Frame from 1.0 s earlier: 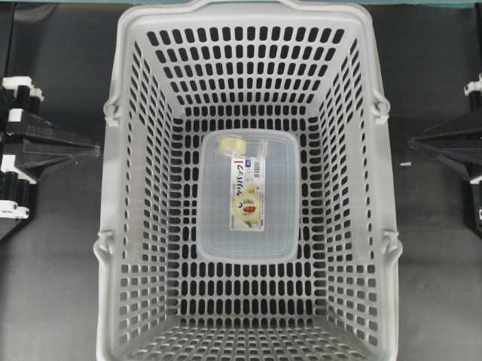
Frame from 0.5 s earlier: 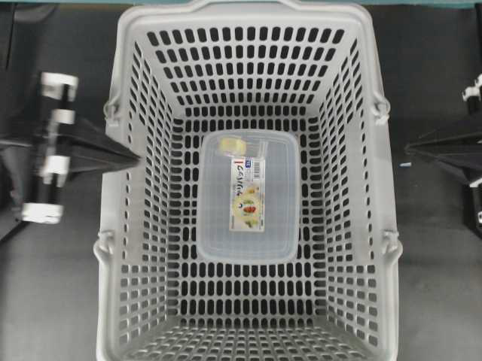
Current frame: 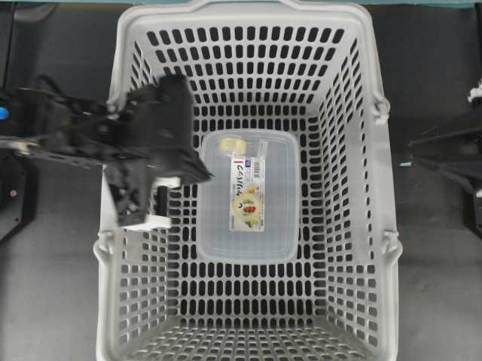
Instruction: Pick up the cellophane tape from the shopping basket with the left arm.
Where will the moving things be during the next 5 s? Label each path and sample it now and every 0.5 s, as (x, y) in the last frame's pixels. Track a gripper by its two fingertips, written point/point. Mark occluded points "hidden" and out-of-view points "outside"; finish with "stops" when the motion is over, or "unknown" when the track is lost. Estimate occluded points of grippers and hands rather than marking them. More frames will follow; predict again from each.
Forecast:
yellowish cellophane tape roll: (247, 207) (247, 207) (247, 207) (247, 207) (247, 207) (249, 202) (252, 195) (255, 189) (255, 186) (256, 183) (257, 182)
robot's left gripper: (206, 173)/(205, 178) (231, 161)/(230, 201) (259, 173)/(257, 227) (250, 178)/(247, 230) (251, 188)/(248, 224) (254, 178)/(251, 215) (258, 165)/(255, 207) (258, 166)/(255, 208) (257, 164)/(255, 206) (258, 160)/(256, 202) unknown
robot's right gripper: (427, 164)/(425, 138) (432, 184)/(426, 117) (443, 182)/(437, 113) (449, 181)/(442, 113) (449, 181)/(443, 113) (451, 181)/(444, 112) stops

